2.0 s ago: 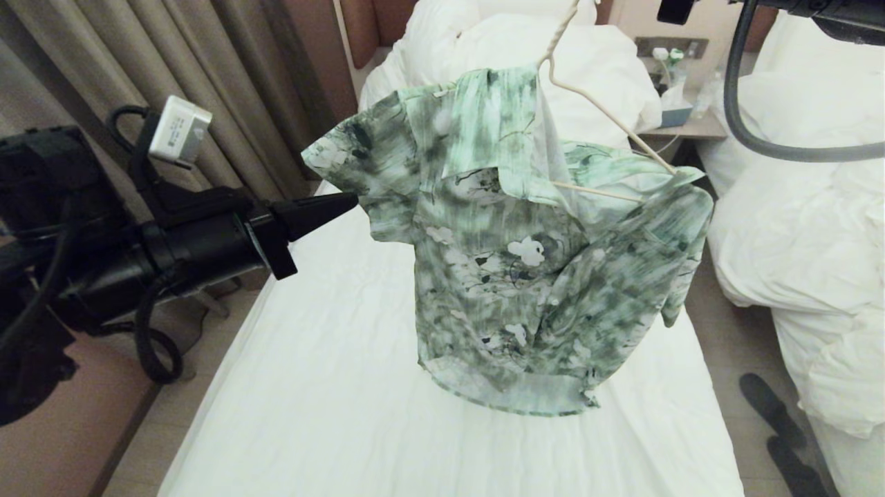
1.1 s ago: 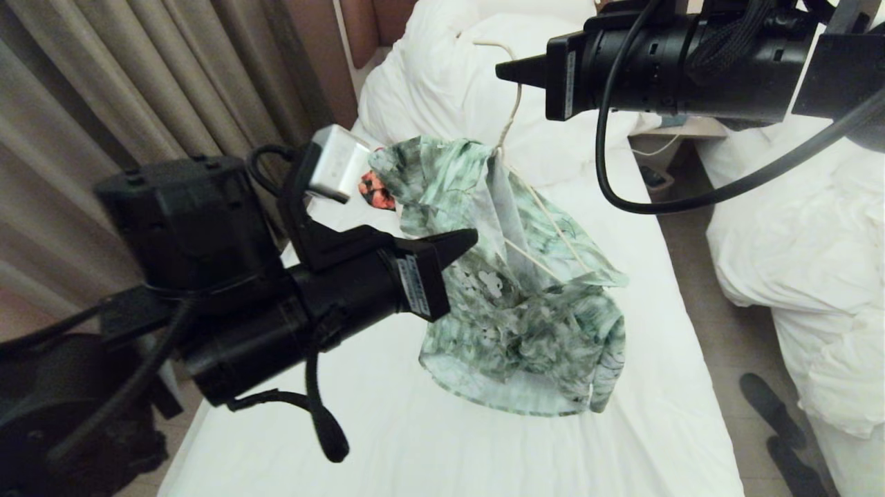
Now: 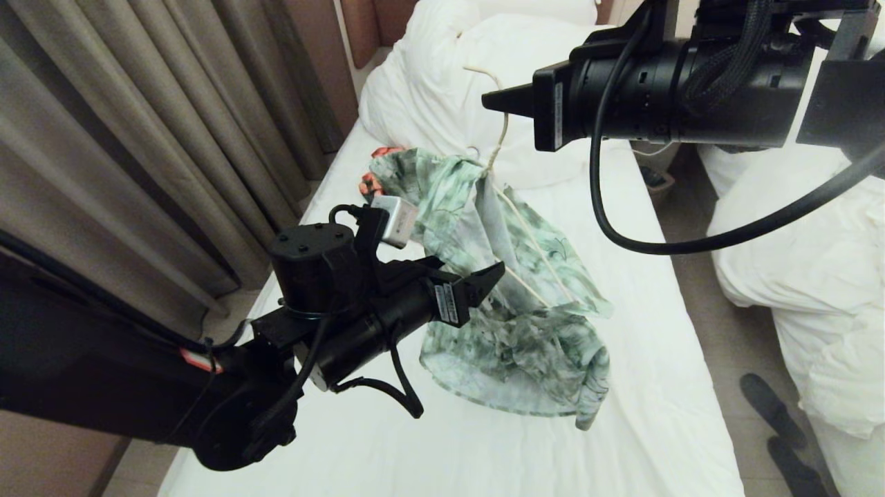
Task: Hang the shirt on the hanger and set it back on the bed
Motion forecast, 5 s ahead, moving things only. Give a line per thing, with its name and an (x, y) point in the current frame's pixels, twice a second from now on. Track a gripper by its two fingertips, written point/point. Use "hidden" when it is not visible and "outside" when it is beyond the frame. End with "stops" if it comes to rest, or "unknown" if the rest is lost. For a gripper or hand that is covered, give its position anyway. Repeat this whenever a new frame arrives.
green patterned shirt: (496, 290) (491, 300) (490, 300) (481, 301) (481, 313) (481, 326) (476, 340) (468, 351) (471, 358) (491, 367) (503, 372)
cream wire hanger: (488, 213) (482, 234) (480, 237) (467, 247) (467, 260) (467, 273) (460, 294) (455, 315) (461, 322) (476, 312) (486, 310)
robot's left gripper: (451, 258)/(504, 271) (452, 250)/(491, 258) (458, 244)/(461, 245) (384, 191)/(387, 191) (365, 197)/(368, 197) (370, 233)/(373, 233) (394, 225)/(396, 225) (400, 220)/(402, 220) (405, 235)/(408, 235) (415, 269)/(417, 269) (424, 292)/(426, 292)
robot's right gripper: (487, 98)/(488, 98) (481, 127)/(482, 126) (485, 141)/(486, 140) (506, 183)/(507, 183) (510, 219)/(511, 218) (520, 217)/(521, 216) (485, 270)/(486, 269) (459, 334)/(460, 333) (480, 327)/(481, 326) (500, 272)/(501, 271) (515, 245)/(516, 244)

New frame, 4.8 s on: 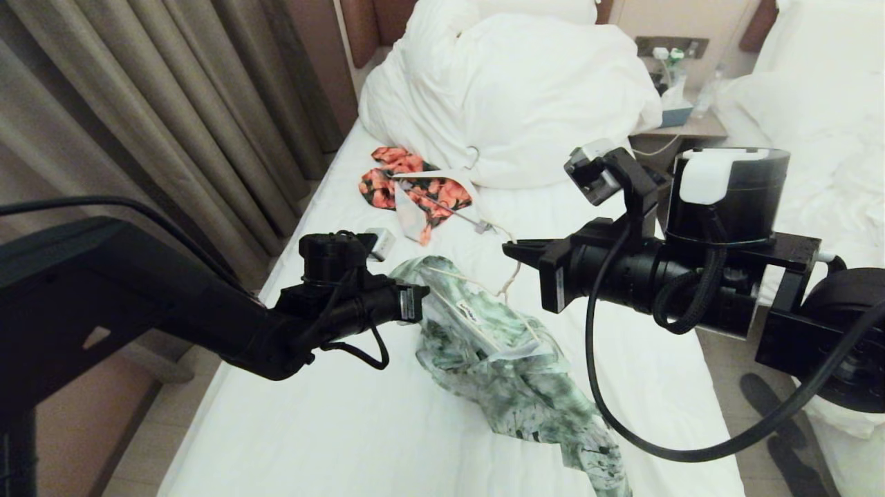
green patterned shirt: (505, 371) (501, 373) (495, 371) (489, 368) (489, 371) (491, 380) (491, 388) stops
cream wire hanger: (484, 308) (489, 314) (499, 310) (511, 304) (519, 299) (525, 299) (528, 310) (518, 334) (504, 361) (495, 377) (495, 378)
robot's left gripper: (425, 291)/(427, 291) (417, 286)/(418, 287) (398, 261)/(400, 261) (389, 242)/(391, 242) (396, 262)/(400, 261) (379, 262)/(411, 263) (361, 265)/(396, 270) (359, 254)/(360, 254) (340, 246)/(341, 246) (332, 242)/(333, 242) (289, 251)/(290, 251)
robot's right gripper: (507, 248)/(508, 247) (520, 263)/(521, 262) (541, 294)/(541, 293) (556, 309)/(557, 308) (552, 278)/(553, 277) (544, 271)/(545, 271) (526, 246)/(526, 246) (504, 279)/(505, 278) (485, 325)/(504, 311) (523, 346)/(545, 331) (628, 349)/(629, 348)

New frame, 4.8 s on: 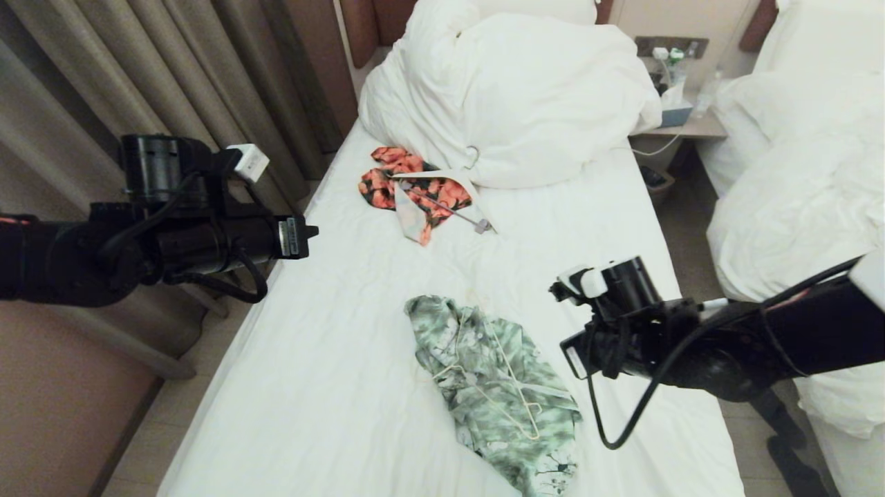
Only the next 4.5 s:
robot's left gripper: (312, 234)/(313, 234) (236, 284)/(237, 284) (80, 324)/(82, 324) outside outside outside outside stops
robot's right gripper: (581, 341)/(582, 340) (710, 366)/(712, 366) outside outside outside outside outside stops

